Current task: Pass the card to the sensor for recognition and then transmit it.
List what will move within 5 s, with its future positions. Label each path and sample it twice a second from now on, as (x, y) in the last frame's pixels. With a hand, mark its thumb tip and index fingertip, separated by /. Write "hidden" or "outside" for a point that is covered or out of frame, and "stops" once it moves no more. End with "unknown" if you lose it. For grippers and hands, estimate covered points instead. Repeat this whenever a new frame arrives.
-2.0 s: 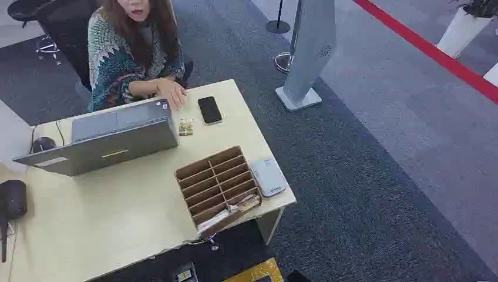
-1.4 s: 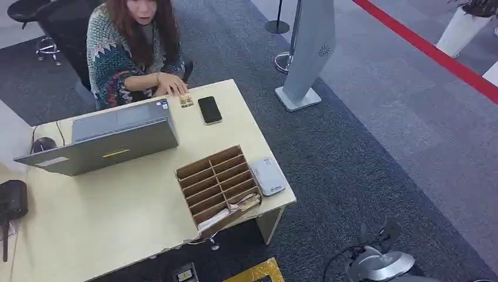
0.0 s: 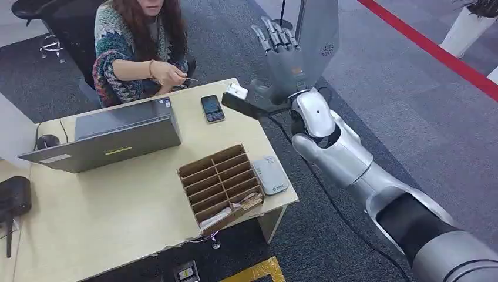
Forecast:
small gold patterned card: (188, 79) (207, 93) (230, 112) (240, 112) (244, 104) (247, 95) (284, 107) (297, 132) (289, 147) (284, 154) (281, 160)
right robot hand: (253, 82)/(253, 26) (241, 107)/(236, 58) (239, 114)/(232, 68) (238, 116)/(232, 73) (241, 109)/(236, 85) (244, 102)/(240, 97) (281, 111)/(279, 105) (293, 137)/(291, 131) (285, 152)/(282, 148) (281, 159)/(278, 155) (278, 165)/(275, 161)
human hand on the left: (186, 75)/(184, 80) (199, 92)/(202, 97) (223, 110)/(222, 116) (231, 105)/(228, 111) (218, 81)/(218, 87) (205, 58)/(208, 62) (144, 88)/(142, 95) stops

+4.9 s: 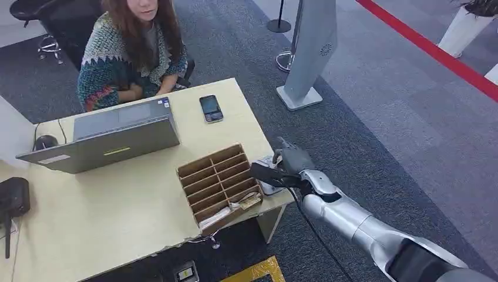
small gold patterned card: (281, 160) (281, 160) (281, 160) (281, 160) (281, 151) (274, 119) (250, 82) (226, 73) (217, 85) (208, 97) (196, 108)
right robot hand: (278, 165)/(275, 160) (278, 165)/(275, 161) (278, 165)/(275, 161) (278, 165)/(276, 162) (278, 156)/(275, 153) (271, 124)/(268, 120) (248, 87)/(244, 83) (225, 79)/(220, 71) (219, 88)/(214, 69) (216, 102)/(211, 72) (219, 122)/(214, 82)
human hand on the left: (141, 89)/(140, 96) (140, 89)/(140, 96) (140, 89)/(139, 96) (141, 89)/(140, 96) (141, 89)/(140, 96) (155, 82)/(157, 84) (188, 73)/(190, 74) (202, 78)/(200, 87) (202, 87)/(201, 95) (199, 90)/(200, 94) (192, 83)/(198, 80)

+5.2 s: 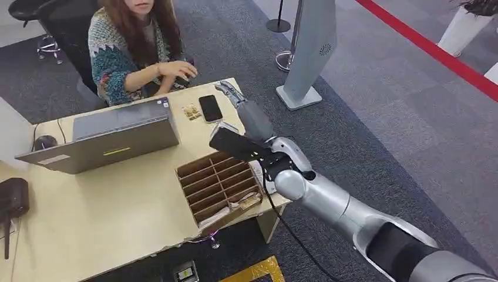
right robot hand: (219, 129)/(216, 86) (235, 165)/(248, 113) (230, 198)/(229, 143) (226, 214)/(205, 177) (230, 227)/(201, 181) (229, 227)/(202, 182) (229, 227)/(204, 184) (231, 227)/(208, 185) (238, 225)/(217, 185) (244, 224)/(225, 185) (247, 222)/(231, 183)

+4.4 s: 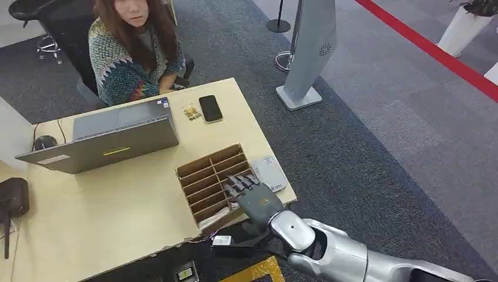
beige patterned card: hidden hidden (249, 202) (249, 202) (249, 202) (249, 202) (252, 203) (251, 181) (244, 141) (228, 100) (211, 69)
right robot hand: (243, 224)/(224, 185) (247, 223)/(230, 184) (251, 221)/(235, 182) (251, 219)/(236, 179) (250, 217)/(235, 177) (248, 206)/(243, 195) (250, 207)/(245, 198) (247, 186)/(241, 177) (240, 144)/(234, 137) (225, 103)/(219, 97) (209, 73)/(203, 66)
human hand on the left: outside outside outside outside outside outside outside outside (181, 71)/(189, 62) (188, 71)/(200, 71) (195, 61)/(209, 76)

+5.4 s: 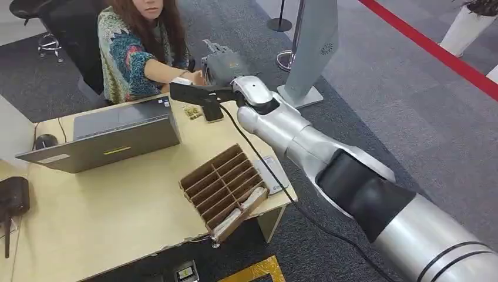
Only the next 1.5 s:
beige patterned card: (209, 79) (210, 83) (196, 93) (189, 111)
right robot hand: (209, 83)/(204, 77) (210, 87)/(206, 81) (215, 79)/(215, 39) (282, 57)/(299, 7)
human hand on the left: (202, 72)/(210, 82) (208, 79)/(209, 89) (199, 88)/(198, 97) (190, 96)/(189, 108)

